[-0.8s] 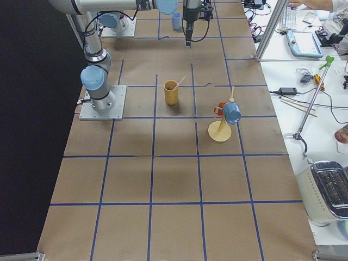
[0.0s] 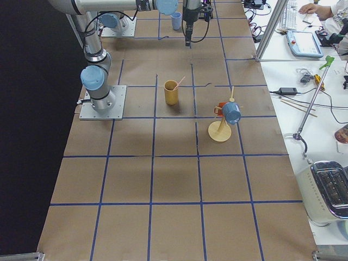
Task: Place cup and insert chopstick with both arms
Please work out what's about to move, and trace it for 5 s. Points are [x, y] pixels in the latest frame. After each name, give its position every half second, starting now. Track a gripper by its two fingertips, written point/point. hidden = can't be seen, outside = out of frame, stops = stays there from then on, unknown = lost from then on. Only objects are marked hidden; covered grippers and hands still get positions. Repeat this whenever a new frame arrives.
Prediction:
light blue cup: [176, 21] hidden hidden hidden [176, 21] hidden hidden hidden hidden [192, 50] [192, 51]
pink chopstick: [176, 88] [176, 88] [176, 88] [176, 88] [176, 88] [176, 88] [175, 88] [176, 79] [178, 68] [179, 60] [180, 60]
right gripper: [188, 47]/[188, 45] [188, 58]/[188, 55] [188, 69]/[188, 66] [187, 79]/[187, 76] [185, 85]/[185, 83] [184, 82]/[184, 80] [183, 78]/[183, 77] [184, 68]/[184, 67] [187, 56]/[187, 55] [188, 47]/[188, 46] [189, 48]/[189, 47]
left gripper: outside outside outside outside [176, 18]/[176, 15] [176, 17]/[176, 14] [177, 15]/[177, 13] [181, 25]/[181, 23] [187, 36]/[187, 34] [191, 45]/[191, 43] outside

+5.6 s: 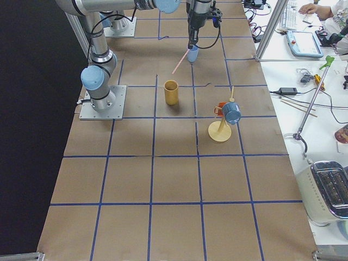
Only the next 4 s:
pink chopstick: [181, 61] [188, 49] [195, 37] [199, 31] [198, 39] [197, 45] [197, 46] stops
right gripper: [190, 49]/[190, 48] [196, 37]/[196, 36] [202, 25]/[202, 24] [206, 19]/[206, 18] [205, 28]/[205, 27] [205, 35]/[205, 34] [205, 37]/[205, 35] [205, 38]/[205, 36] [196, 45]/[196, 42]

